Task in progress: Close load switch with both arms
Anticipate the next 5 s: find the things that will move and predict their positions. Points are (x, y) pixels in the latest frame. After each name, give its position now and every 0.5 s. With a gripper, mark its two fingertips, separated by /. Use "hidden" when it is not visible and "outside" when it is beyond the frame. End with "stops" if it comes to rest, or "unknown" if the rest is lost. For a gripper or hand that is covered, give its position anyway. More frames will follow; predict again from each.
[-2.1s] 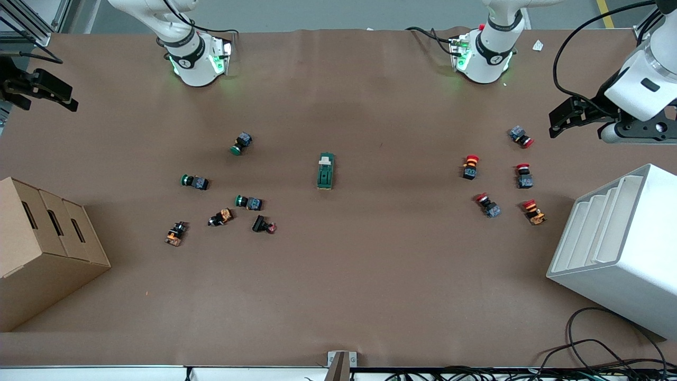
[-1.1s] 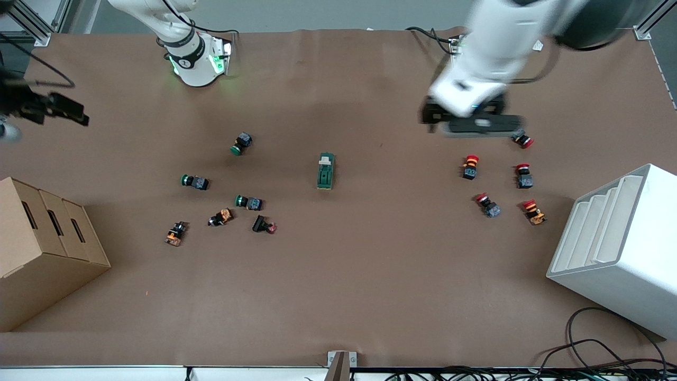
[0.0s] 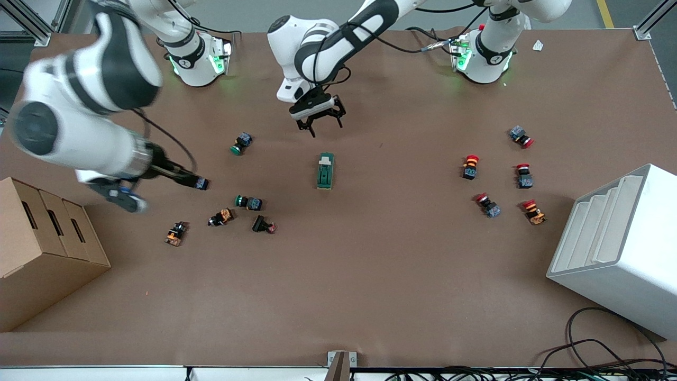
robot's left gripper: (314, 136)/(340, 127) (314, 148)/(339, 146) (309, 152)/(334, 153) (310, 155)/(335, 157) (313, 159)/(338, 162) stops
robot's right gripper: (170, 163)/(200, 180) (265, 174)/(288, 194) (315, 160)/(335, 178) (322, 150)/(342, 167) (324, 153)/(344, 170) (325, 154)/(345, 171) (326, 155)/(346, 172) (326, 155)/(346, 172) (326, 159)/(346, 177) (323, 174)/(343, 191) (322, 178)/(341, 196)

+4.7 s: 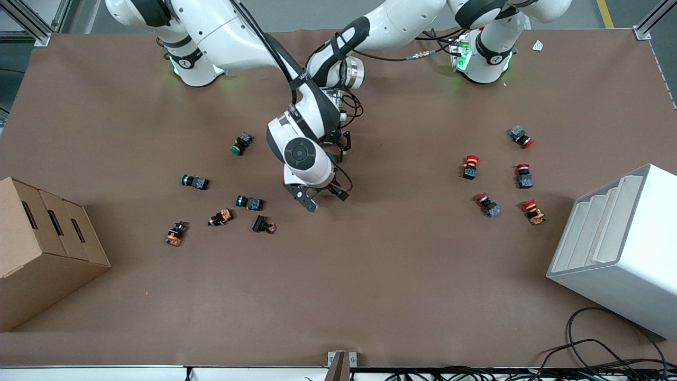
robot's left gripper: (315, 162)/(341, 163) (315, 162)/(341, 163) (315, 162)/(341, 164) (315, 162)/(341, 164) (314, 164)/(340, 165) (309, 166)/(335, 163) (300, 160)/(330, 155) (338, 157)/(375, 151) (455, 160)/(500, 152) (549, 139)/(596, 139) (564, 125)/(610, 126)
robot's right gripper: (322, 176)/(341, 194) (322, 178)/(341, 196) (322, 179)/(340, 199) (317, 182)/(336, 201) (260, 201)/(285, 217) (132, 206)/(167, 210) (54, 198)/(92, 198) (61, 188)/(99, 188) (53, 173)/(91, 172) (46, 141)/(87, 140) (39, 127)/(81, 126)

